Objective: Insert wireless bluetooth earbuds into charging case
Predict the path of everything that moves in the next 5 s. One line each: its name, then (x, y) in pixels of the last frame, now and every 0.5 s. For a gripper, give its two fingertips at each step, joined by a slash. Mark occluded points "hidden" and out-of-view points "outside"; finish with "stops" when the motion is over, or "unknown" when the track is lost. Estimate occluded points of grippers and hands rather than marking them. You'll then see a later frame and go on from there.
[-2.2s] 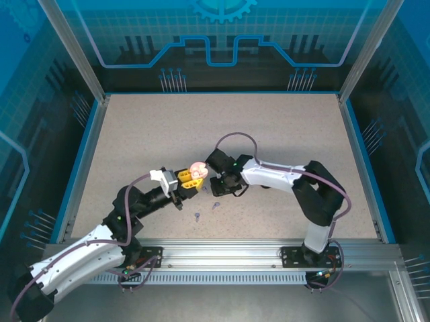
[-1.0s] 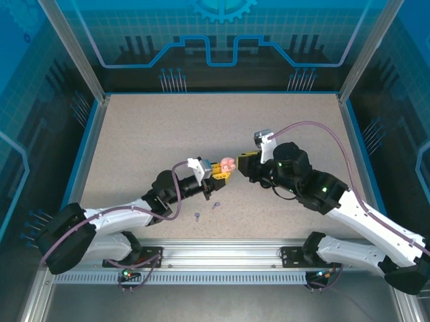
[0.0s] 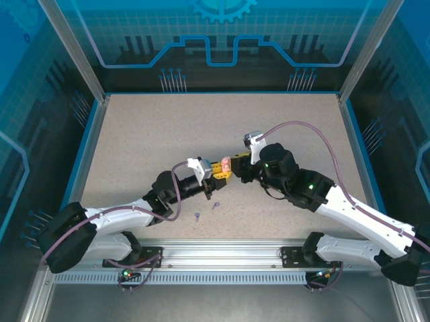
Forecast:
pink charging case: (228, 164) (228, 164) (228, 164) (226, 163) (226, 162) (227, 163) (227, 166) (226, 170) (226, 173) (225, 176) (225, 179)
robot's left gripper: (229, 166)/(231, 170) (229, 166)/(231, 170) (229, 166)/(231, 170) (227, 165)/(230, 169) (227, 164)/(230, 168) (228, 165)/(230, 169) (228, 166)/(230, 170) (226, 168)/(228, 172) (224, 173)/(226, 178) (224, 176)/(226, 180) (225, 177)/(226, 182)
robot's right gripper: (230, 161)/(234, 159) (229, 161)/(233, 160) (228, 164)/(238, 160) (228, 167)/(243, 159) (219, 172)/(228, 166) (223, 171)/(232, 162) (223, 171)/(232, 159) (239, 173)/(254, 151) (240, 189)/(247, 160) (231, 195)/(231, 171) (228, 191)/(227, 176)

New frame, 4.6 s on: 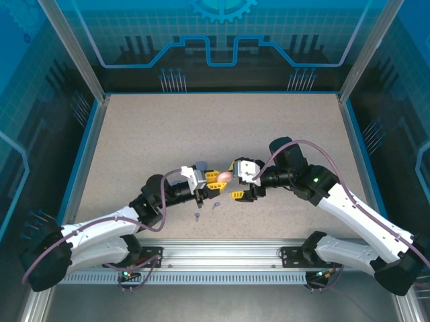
pink charging case: (224, 177) (226, 180) (226, 182) (238, 180) (243, 195) (246, 192) (249, 190) stops
robot's left gripper: (224, 176)/(226, 180) (225, 178)/(227, 183) (226, 178)/(228, 186) (206, 169)/(218, 193) (188, 163)/(205, 185) (187, 163)/(205, 184) (168, 155)/(191, 169) (137, 161)/(159, 156) (135, 170)/(154, 160) stops
robot's right gripper: (230, 194)/(230, 173) (228, 189)/(227, 177) (229, 186)/(229, 180) (239, 183)/(239, 179) (242, 197)/(243, 194) (247, 195)/(249, 192) (245, 182)/(251, 169) (219, 170)/(219, 147) (199, 173)/(197, 153) (198, 176)/(196, 160) (199, 177)/(197, 164)

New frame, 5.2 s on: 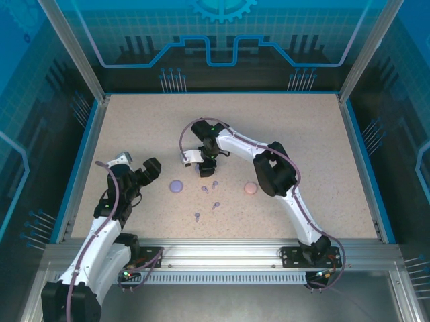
purple charging case: (201, 167) (209, 162) hidden hidden hidden hidden (225, 169) (222, 172) stops
robot's left gripper: (136, 172)/(155, 162) (150, 167)/(166, 160) (186, 165)/(195, 166) (212, 169)/(218, 171) (221, 170)/(226, 170) (225, 169)/(226, 170) (222, 169)/(224, 170) (220, 171)/(221, 175) (221, 173)/(222, 177) (222, 174)/(223, 178) (222, 173)/(224, 181)
robot's right gripper: (200, 176)/(198, 166) (208, 172)/(207, 161) (220, 174)/(221, 161) (223, 177)/(224, 163) (222, 179)/(222, 165) (222, 178)/(223, 164) (226, 182)/(229, 158) (233, 189)/(233, 165) (229, 184)/(228, 171) (226, 182)/(225, 174) (227, 181)/(227, 175)

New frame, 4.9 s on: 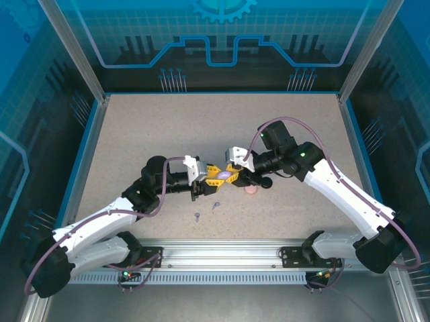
purple charging case: (224, 175) (224, 175) (224, 175) (225, 176) (225, 176) (225, 176) (225, 175) (226, 174) (213, 176) (200, 177) (191, 176)
robot's left gripper: (222, 172)/(224, 180) (222, 173)/(224, 183) (223, 174)/(225, 183) (224, 176)/(225, 181) (224, 176)/(225, 181) (224, 175)/(225, 180) (223, 175)/(225, 179) (224, 177)/(225, 181) (213, 180)/(215, 184) (196, 180)/(198, 185) (189, 177)/(191, 182)
robot's right gripper: (227, 181)/(226, 175) (227, 181)/(227, 174) (227, 182)/(226, 175) (227, 184)/(227, 172) (228, 181)/(229, 163) (227, 179)/(229, 162) (228, 176)/(230, 159) (230, 172)/(232, 155) (237, 167)/(250, 144) (227, 174)/(239, 171) (205, 185)/(214, 182)

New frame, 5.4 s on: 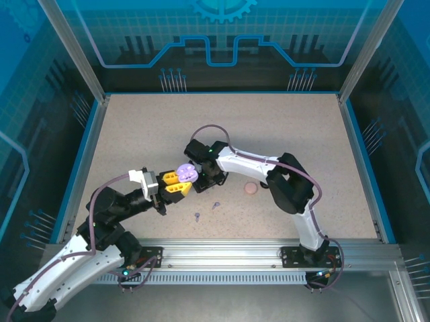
purple charging case: (187, 173) (187, 174) (187, 174) (190, 173) (204, 173) hidden hidden hidden hidden hidden hidden
robot's left gripper: (187, 176)/(188, 180) (187, 176)/(189, 181) (187, 176)/(189, 181) (188, 176)/(190, 181) (204, 176)/(206, 180) (214, 173)/(216, 177) stops
robot's right gripper: (199, 190)/(208, 187) (199, 191)/(207, 187) (201, 192)/(207, 189) (207, 191)/(211, 189) (227, 162)/(231, 160) (224, 160)/(227, 157) (212, 170)/(215, 167) stops

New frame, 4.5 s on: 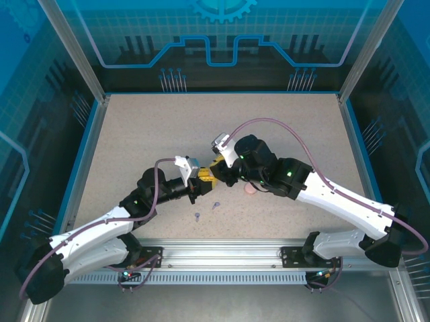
purple charging case: hidden hidden hidden hidden (216, 168) (210, 169) (202, 169) (197, 170) stops
purple earbud: hidden hidden hidden hidden hidden (207, 170) (199, 171) (194, 171) stops
robot's left gripper: (215, 173)/(217, 176) (216, 172)/(217, 176) (217, 172)/(218, 176) (217, 172)/(219, 175) (217, 172)/(219, 175) (209, 171)/(211, 175) (201, 173)/(203, 177) (196, 173)/(198, 177) stops
robot's right gripper: (210, 168)/(213, 165) (211, 167)/(215, 164) (212, 168)/(215, 165) (211, 169)/(215, 165) (212, 165)/(224, 155) (240, 157)/(255, 154) (229, 175)/(244, 174) (213, 176)/(226, 175) (208, 183)/(218, 181) (209, 185)/(218, 184) (210, 186)/(217, 184)

